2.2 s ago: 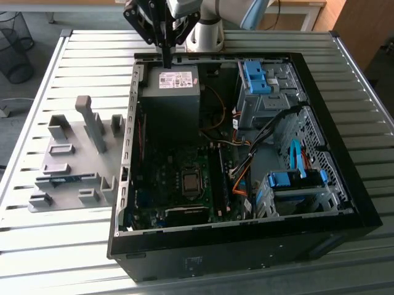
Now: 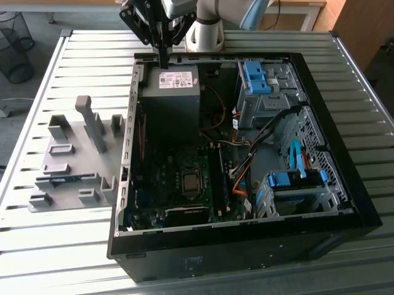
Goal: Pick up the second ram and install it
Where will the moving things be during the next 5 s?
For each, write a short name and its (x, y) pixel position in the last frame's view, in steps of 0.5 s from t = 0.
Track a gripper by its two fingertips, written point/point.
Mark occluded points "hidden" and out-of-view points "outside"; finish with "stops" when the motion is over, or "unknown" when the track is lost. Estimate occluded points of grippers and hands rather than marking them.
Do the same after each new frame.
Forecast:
black robot gripper: (162, 68)/(166, 68) (161, 68)/(165, 68) (161, 69)/(165, 69) (161, 69)/(164, 69) (160, 69)/(164, 69) (159, 69)/(163, 69) (159, 69)/(162, 69) (157, 69)/(161, 69) (156, 69)/(159, 69) (154, 70)/(158, 70) (152, 70)/(156, 70)

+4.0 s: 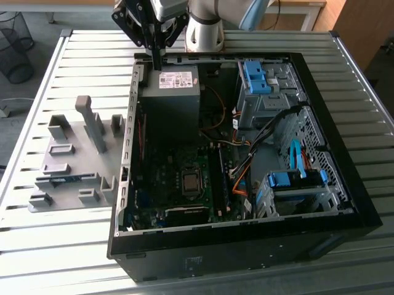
black robot gripper: (156, 69)/(159, 69) (154, 70)/(158, 70) (152, 70)/(156, 70) (151, 71)/(154, 71) (149, 71)/(153, 71) (148, 71)/(152, 71) (147, 71)/(150, 71) (145, 72)/(149, 72) (144, 72)/(148, 72) stops

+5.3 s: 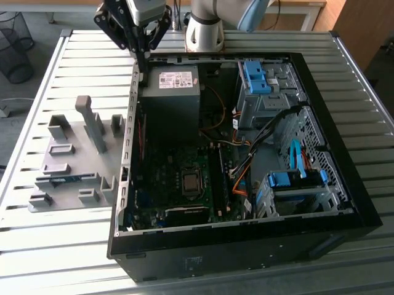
black robot gripper: (141, 73)/(145, 73) (140, 73)/(143, 73) (138, 73)/(142, 73) (137, 73)/(141, 73) (136, 73)/(140, 73) (134, 74)/(138, 74) (133, 74)/(137, 74) (132, 74)/(135, 74) (130, 74)/(134, 75) stops

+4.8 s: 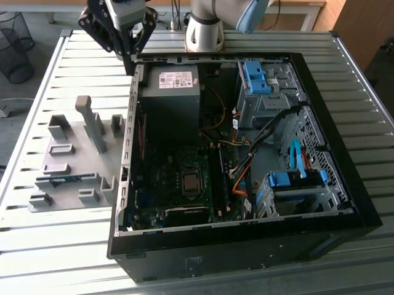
black robot gripper: (128, 75)/(132, 75) (127, 75)/(131, 75) (126, 75)/(130, 76) (125, 76)/(129, 76) (124, 76)/(128, 76) (123, 76)/(127, 76) (121, 76)/(125, 77) (118, 77)/(121, 77) (115, 77)/(119, 77) (113, 77)/(116, 77) (111, 77)/(115, 78)

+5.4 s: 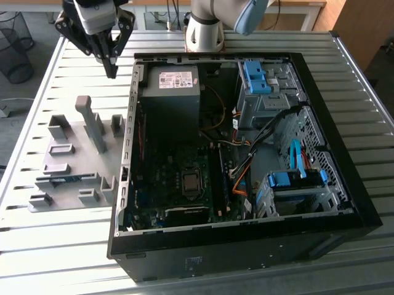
black robot gripper: (110, 77)/(113, 78) (108, 78)/(112, 78) (107, 78)/(110, 79) (105, 78)/(109, 79) (104, 79)/(108, 79) (102, 79)/(106, 80) (101, 79)/(105, 80) (99, 80)/(103, 80) (98, 80)/(102, 81) (97, 80)/(100, 81) (95, 81)/(98, 81)

